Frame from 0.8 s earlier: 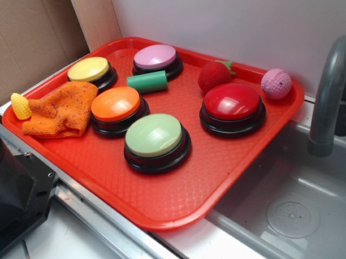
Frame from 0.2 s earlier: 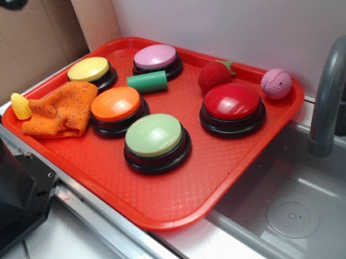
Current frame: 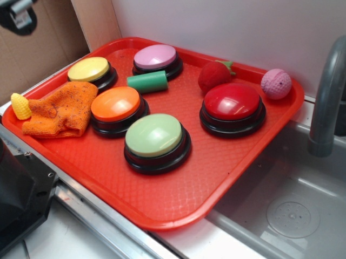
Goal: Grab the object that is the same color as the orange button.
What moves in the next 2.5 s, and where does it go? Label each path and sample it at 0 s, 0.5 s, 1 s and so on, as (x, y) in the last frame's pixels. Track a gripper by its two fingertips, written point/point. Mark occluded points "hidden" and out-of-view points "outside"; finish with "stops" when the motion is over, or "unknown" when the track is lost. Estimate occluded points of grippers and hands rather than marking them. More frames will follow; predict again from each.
robot's right gripper: (5, 16)/(31, 28) (22, 59)/(44, 73) (33, 82)/(52, 97) (46, 99)/(62, 115) (57, 106)/(69, 117) (57, 110)/(63, 116)

